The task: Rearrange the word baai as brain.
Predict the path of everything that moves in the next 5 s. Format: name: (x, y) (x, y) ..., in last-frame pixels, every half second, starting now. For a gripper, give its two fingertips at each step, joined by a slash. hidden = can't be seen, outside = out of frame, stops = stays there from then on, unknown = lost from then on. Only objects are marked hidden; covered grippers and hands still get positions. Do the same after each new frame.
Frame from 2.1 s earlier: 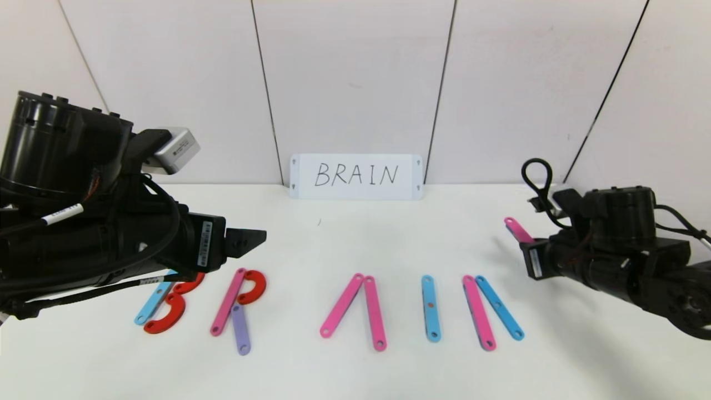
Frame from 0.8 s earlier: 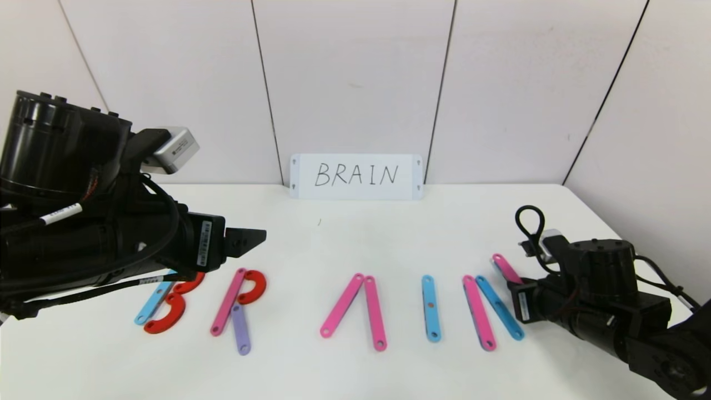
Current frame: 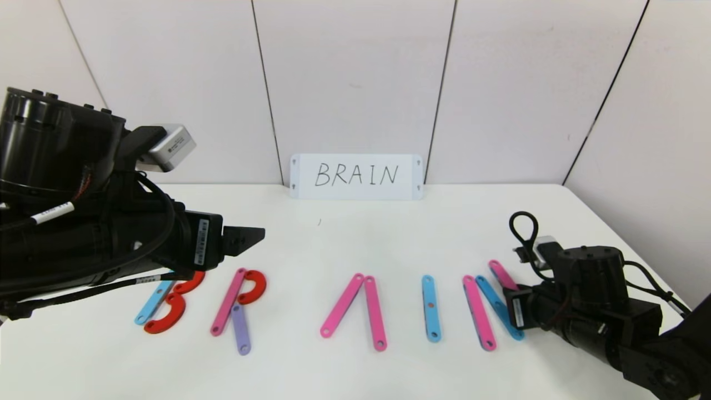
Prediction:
pink plastic stick: (513, 292) (515, 295) (515, 297) (511, 297) (512, 297) (513, 297) (519, 296) (526, 296) stops
robot's right gripper: (511, 290)/(518, 289) (512, 298)/(520, 297) (511, 300)/(519, 299) (507, 301)/(515, 300) (509, 300)/(517, 300) (511, 301)/(518, 300) (505, 299)/(531, 297) (496, 295)/(545, 292) (511, 282)/(563, 282) (540, 269)/(596, 274) (547, 279)/(604, 284)

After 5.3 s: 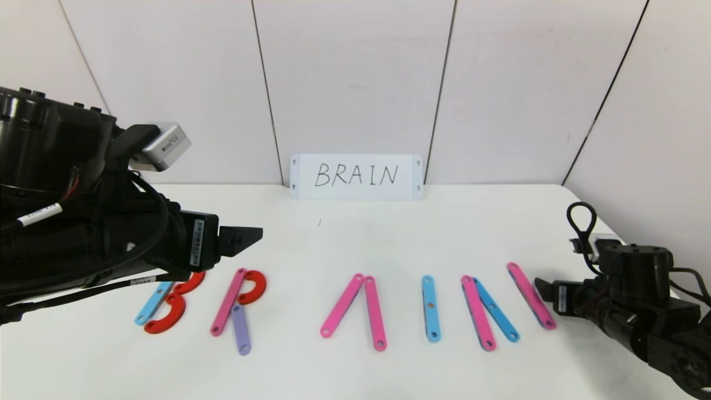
pink plastic stick: (531, 296) (525, 296) (520, 296) (517, 296) (515, 296) (511, 296) (506, 297) stops
robot's left gripper: (193, 223)/(256, 233) (193, 222)/(256, 232) (193, 222)/(256, 232) (191, 221)/(254, 231) (191, 222)/(254, 232) (192, 222)/(255, 232) (192, 222)/(255, 232) (192, 222)/(255, 232) (186, 200)/(251, 206) (2, 134)/(109, 147) outside
robot's right gripper: (541, 284)/(597, 289) (536, 290)/(592, 293) (530, 289)/(585, 291) (527, 282)/(580, 285) (517, 284)/(569, 287) (517, 289)/(569, 291) (509, 293)/(561, 293) (515, 289)/(567, 290) (563, 228)/(623, 231) outside outside

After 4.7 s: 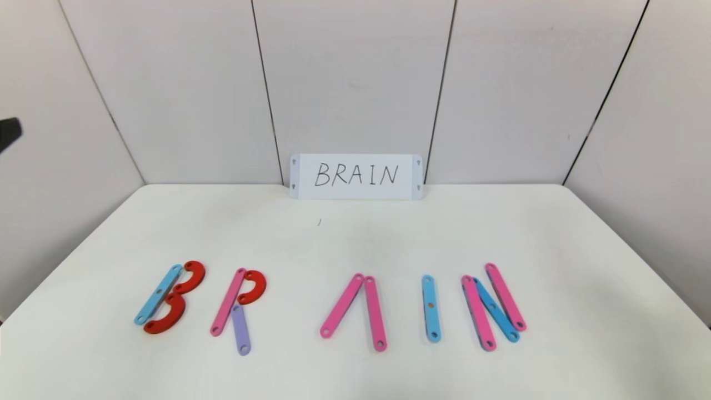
robot's left gripper: outside/(26, 128) outside outside outside outside outside outside outside outside outside outside

